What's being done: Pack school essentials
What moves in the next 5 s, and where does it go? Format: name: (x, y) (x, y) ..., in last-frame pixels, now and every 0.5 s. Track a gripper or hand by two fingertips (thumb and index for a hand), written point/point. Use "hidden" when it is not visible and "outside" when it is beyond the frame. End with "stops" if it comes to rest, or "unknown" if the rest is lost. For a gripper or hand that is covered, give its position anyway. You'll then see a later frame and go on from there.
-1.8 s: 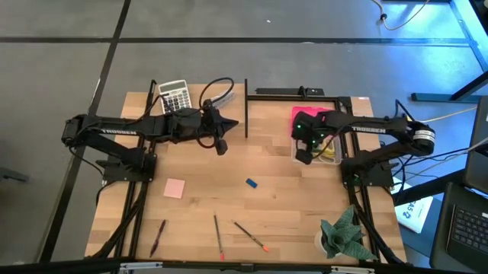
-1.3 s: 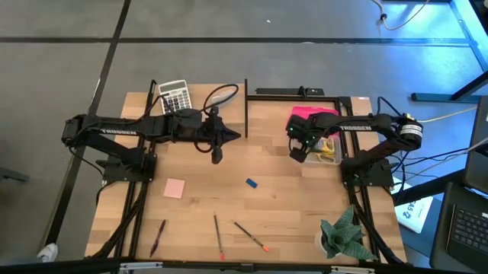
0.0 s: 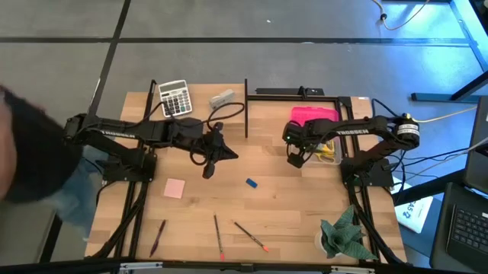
clear pencil box with pink lid: (316, 135) (308, 141) (300, 147) (297, 150) stops
hand on the left: outside (4, 46)/(16, 28) (104, 44)/(111, 54) (114, 22)/(117, 36) (113, 2)/(111, 14) (143, 56)/(143, 67) (136, 78)/(133, 86) outside outside outside outside
hand on the right: outside (64, 54)/(74, 53) (105, 37)/(112, 37) (134, 21)/(143, 24) (136, 20)/(143, 23) (140, 12)/(149, 14) outside (217, 9)/(221, 15) outside outside outside
robot's left gripper: (238, 157)/(238, 157) (237, 162)/(237, 162) (237, 162)/(237, 162) (235, 165)/(235, 165) (229, 166)/(229, 166) (225, 168)/(225, 168) stops
robot's right gripper: (294, 159)/(302, 144) (290, 167)/(298, 152) (284, 175)/(292, 161) (276, 182)/(285, 169) (270, 183)/(274, 166) (257, 194)/(261, 176) (250, 191)/(255, 174) (249, 190)/(255, 173) (250, 191)/(256, 174) stops

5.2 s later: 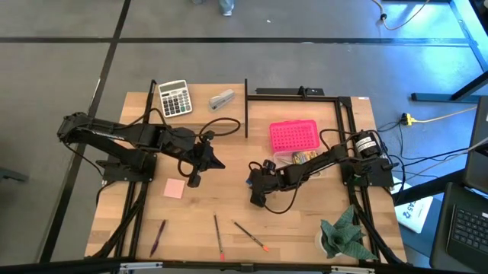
robot's right gripper: (251, 187)/(254, 178) (252, 185)/(254, 179) (252, 185)/(254, 180) (251, 185)/(253, 180) (252, 183)/(254, 178) (261, 177)/(263, 172) (259, 181)/(261, 176) (252, 189)/(255, 177) (251, 191)/(254, 180) (251, 189)/(253, 180) (251, 186)/(253, 182)

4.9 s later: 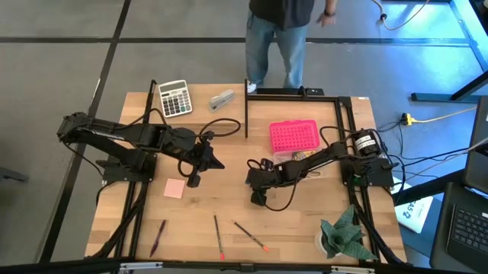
hand on the right: (316, 22)/(323, 27) (297, 57)/(299, 65) (287, 53)/(291, 61) outside (341, 34)/(350, 44) (381, 46)/(391, 55) (359, 52)/(362, 66) (385, 49)/(393, 58) (367, 49)/(368, 59) (337, 39)/(341, 45) (287, 14)/(292, 19)
robot's right gripper: (251, 187)/(253, 181) (251, 185)/(253, 180) (251, 186)/(252, 182) (253, 186)/(254, 182) (256, 183)/(257, 178) (270, 173)/(272, 169) (288, 169)/(289, 164) (286, 176)/(286, 172) (285, 180)/(285, 176) stops

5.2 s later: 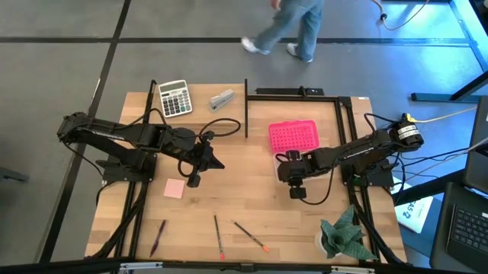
robot's right gripper: (285, 180)/(285, 176) (286, 182)/(285, 174) (279, 181)/(278, 173) (271, 188)/(272, 179) (271, 212)/(270, 203) (266, 230)/(265, 221) (259, 238)/(258, 229) (264, 246)/(264, 238) (267, 248)/(267, 240) stops

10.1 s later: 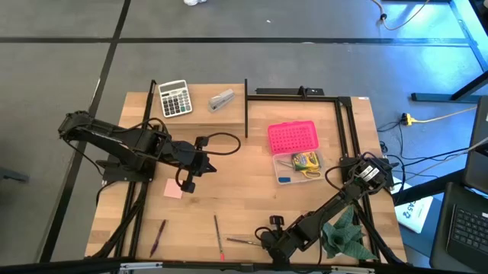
dark pencil with orange cap: (248, 242) (248, 242) (247, 232) (268, 204) (284, 176) (295, 170) stops
robot's left gripper: (216, 171)/(216, 171) (216, 171)/(216, 171) (216, 171)/(216, 171) (216, 171)/(216, 171) (217, 171)/(217, 171) (221, 167)/(221, 167) stops
robot's right gripper: (269, 249)/(269, 246) (268, 248)/(268, 245) (265, 239)/(266, 237) (290, 210)/(290, 208) (306, 180)/(306, 177) (315, 172)/(315, 170) (324, 172)/(324, 170) (316, 175)/(316, 173) (316, 174)/(316, 172) (317, 175)/(315, 171) (307, 173)/(306, 168)

